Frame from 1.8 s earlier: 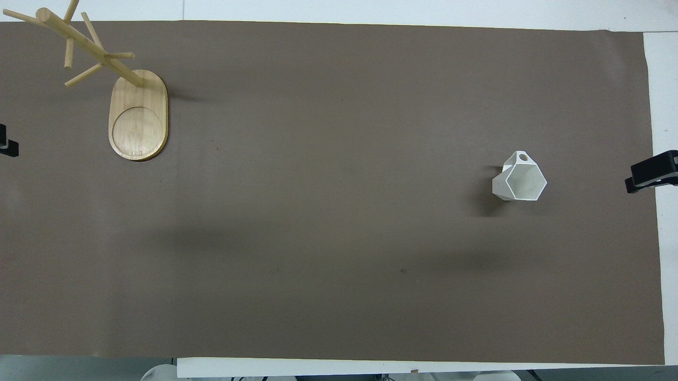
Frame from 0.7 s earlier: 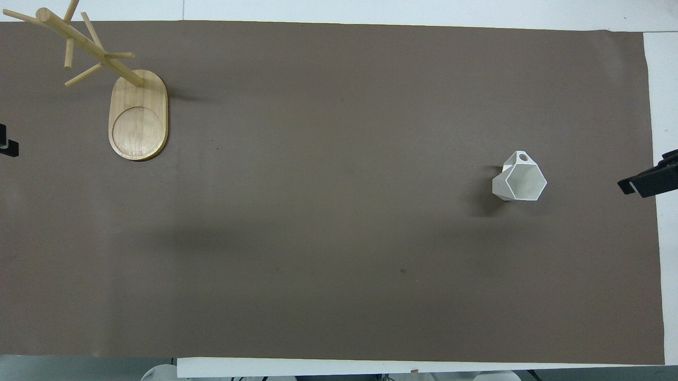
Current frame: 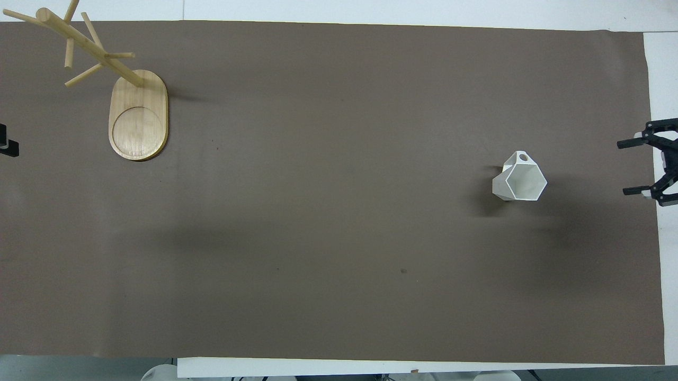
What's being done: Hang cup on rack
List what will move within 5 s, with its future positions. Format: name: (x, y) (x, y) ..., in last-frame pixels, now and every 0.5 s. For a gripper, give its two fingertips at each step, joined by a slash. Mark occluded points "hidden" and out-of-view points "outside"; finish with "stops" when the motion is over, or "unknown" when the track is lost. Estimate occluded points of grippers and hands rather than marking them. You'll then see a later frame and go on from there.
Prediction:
white hexagonal cup: (520, 178) (520, 178) (520, 178) (520, 178) (520, 178) (514, 177) (479, 163) (378, 133) (293, 139) (274, 147) (273, 147)
robot's left gripper: (9, 150)/outside (9, 150)/outside (9, 150)/outside (9, 150)/outside (9, 150)/outside (9, 150)/outside (10, 150)/outside (62, 148)/(4, 160) (199, 149)/(148, 172) (247, 139)/(203, 162) (260, 147)/(230, 162)
robot's right gripper: (616, 146)/(621, 189) (546, 156)/(552, 194) (530, 166)/(536, 204) (519, 165)/(524, 202) (512, 166)/(517, 203) (497, 165)/(502, 202) (470, 156)/(475, 187) (341, 125)/(341, 158) (283, 131)/(277, 164) (271, 139)/(264, 172) (270, 139)/(263, 171)

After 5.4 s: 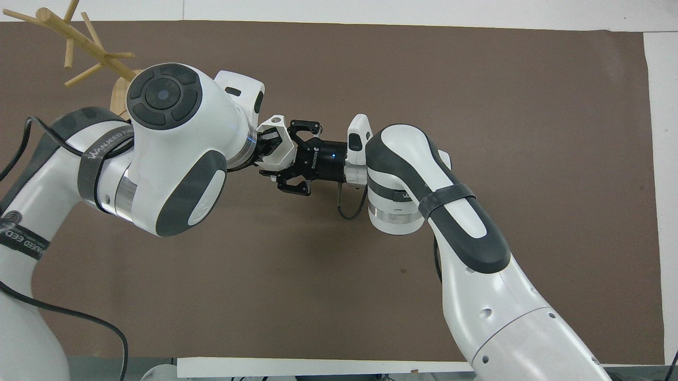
white hexagonal cup: (273, 145) (273, 134) (255, 94) (189, 106) (173, 97) (170, 69) (156, 67) (149, 73) (137, 76) stops
robot's left gripper: (257, 157)/(254, 159) (259, 150)/(257, 151) (241, 111)/(240, 113) (177, 126)/(177, 127) (166, 111)/(165, 112) (163, 83)/(163, 84) (150, 83)/(149, 84) (145, 90)/(144, 91) (131, 93)/(130, 94) (118, 85)/(112, 103) (105, 92)/(88, 130)
robot's right gripper: (268, 137)/(261, 170) (276, 129)/(266, 169) (310, 109)/(302, 150) (396, 102)/(395, 143) (506, 98)/(502, 142) (584, 116)/(562, 154) (667, 159)/(616, 179) outside/(637, 184) outside/(639, 186) outside/(643, 187) outside/(642, 188)

